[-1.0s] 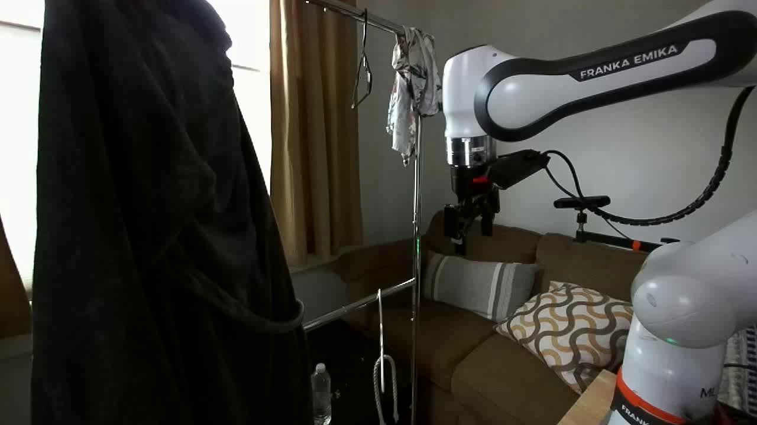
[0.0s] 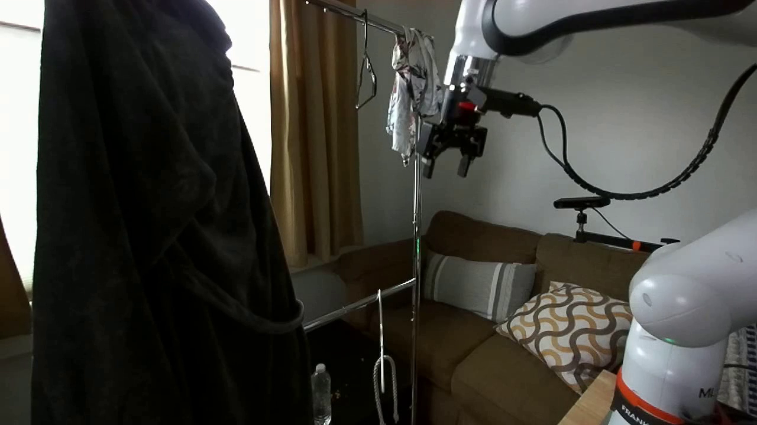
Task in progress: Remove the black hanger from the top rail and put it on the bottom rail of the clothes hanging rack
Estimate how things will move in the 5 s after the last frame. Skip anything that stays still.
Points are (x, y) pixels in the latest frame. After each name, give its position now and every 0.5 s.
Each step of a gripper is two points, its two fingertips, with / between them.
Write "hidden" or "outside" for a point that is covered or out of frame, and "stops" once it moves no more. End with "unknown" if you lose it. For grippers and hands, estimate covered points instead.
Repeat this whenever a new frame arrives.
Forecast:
black hanger: (365, 68) (365, 68) (369, 68) (367, 68) (365, 68) (364, 67) (365, 64) (367, 59) (373, 51) (393, 56) (398, 50)
gripper: (460, 177)/(428, 179) (433, 94)/(399, 81) (406, 49)/(366, 32) (398, 59)/(358, 49) (394, 72)/(355, 64) (376, 87)/(358, 84) (377, 81)/(374, 80) (377, 37)/(374, 36) (398, 25)/(396, 24) (425, 29)/(423, 28) (419, 28)/(418, 27)

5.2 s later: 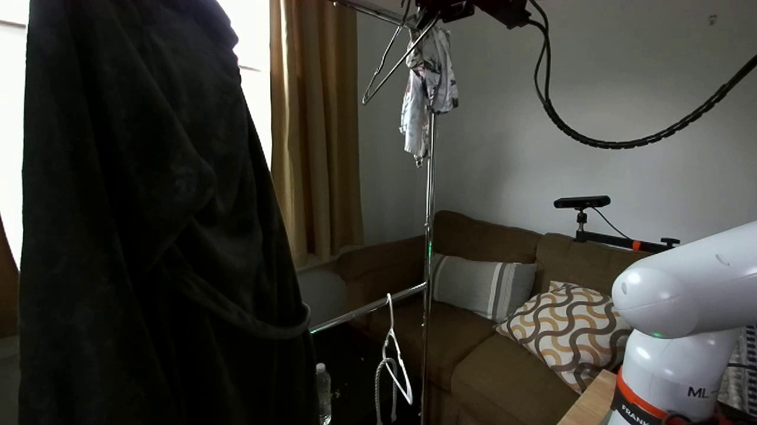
black hanger: (400, 48) (404, 127) (407, 206) (406, 273) (386, 292) (366, 310) (362, 318) (358, 326) (354, 335) (352, 344) (357, 349)
gripper: (418, 28)/(417, 27) (434, 75)/(432, 75) (449, 180)/(448, 180) (430, 231)/(428, 231) (414, 246)/(412, 246) (376, 282)/(374, 282) (365, 301)/(363, 301) (359, 296)/(357, 295) (361, 311)/(359, 311) (369, 324)/(357, 327) (374, 298)/(341, 300)

